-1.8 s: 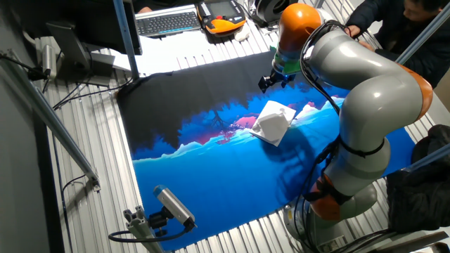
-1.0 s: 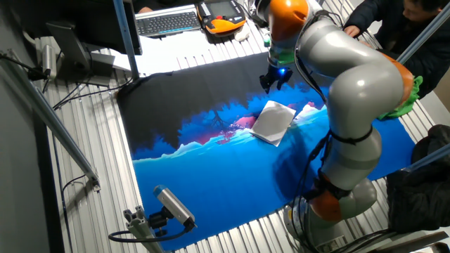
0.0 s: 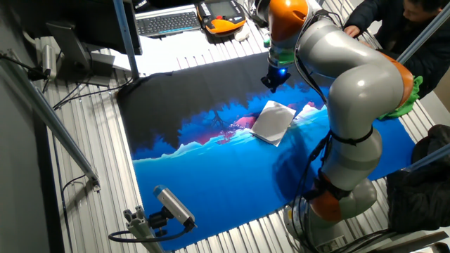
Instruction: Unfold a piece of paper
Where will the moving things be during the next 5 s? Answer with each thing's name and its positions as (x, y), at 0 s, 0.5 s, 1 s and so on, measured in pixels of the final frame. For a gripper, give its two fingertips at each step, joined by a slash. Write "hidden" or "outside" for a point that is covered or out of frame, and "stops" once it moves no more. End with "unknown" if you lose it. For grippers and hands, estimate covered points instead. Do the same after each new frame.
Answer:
gripper: (272, 91)/(272, 91) (272, 91)/(272, 91) (272, 91)/(272, 91) (273, 91)/(273, 91) (283, 94)/(283, 94) (292, 98)/(292, 98) (296, 102)/(296, 102) (295, 104)/(295, 104) (295, 104)/(295, 104) (295, 104)/(295, 104) (294, 110)/(294, 110)

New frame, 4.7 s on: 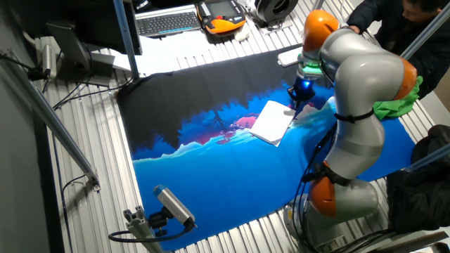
gripper: (295, 106)/(295, 106) (295, 111)/(295, 111) (295, 111)/(295, 111) (295, 111)/(295, 111) (295, 112)/(295, 112) (296, 117)/(296, 117) (295, 120)/(295, 120) (294, 121)/(294, 121) (290, 121)/(290, 121) (288, 118)/(288, 118) (287, 118)/(287, 118)

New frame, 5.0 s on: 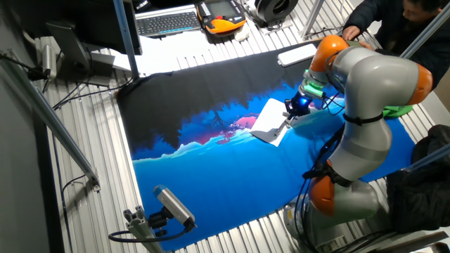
gripper: (287, 118)/(287, 118) (288, 118)/(288, 118) (288, 118)/(288, 118) (288, 118)/(288, 118) (288, 118)/(288, 118) (283, 116)/(283, 116) (275, 114)/(275, 114) (272, 113)/(272, 113) (268, 113)/(268, 113) stops

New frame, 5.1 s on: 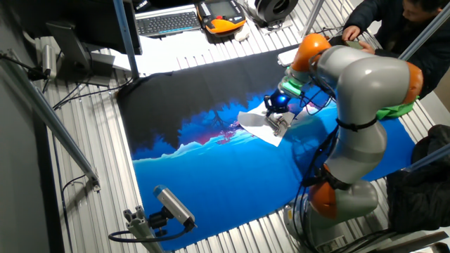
gripper: (267, 114)/(267, 114) (267, 115)/(267, 115) (268, 114)/(268, 114) (266, 114)/(266, 114) (263, 111)/(263, 111) (260, 109)/(260, 109) stops

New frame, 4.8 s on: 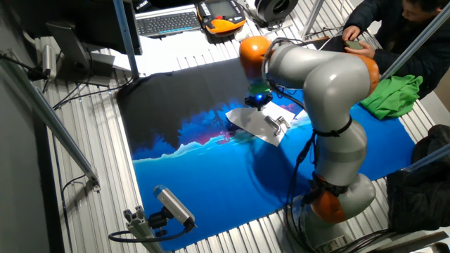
gripper: (258, 108)/(258, 108) (258, 108)/(258, 108) (255, 103)/(255, 103) (255, 103)/(255, 103) (261, 102)/(261, 102) (264, 105)/(264, 105) (263, 102)/(263, 102) (258, 99)/(258, 99) (257, 101)/(257, 101) (264, 104)/(264, 104) (266, 105)/(266, 105)

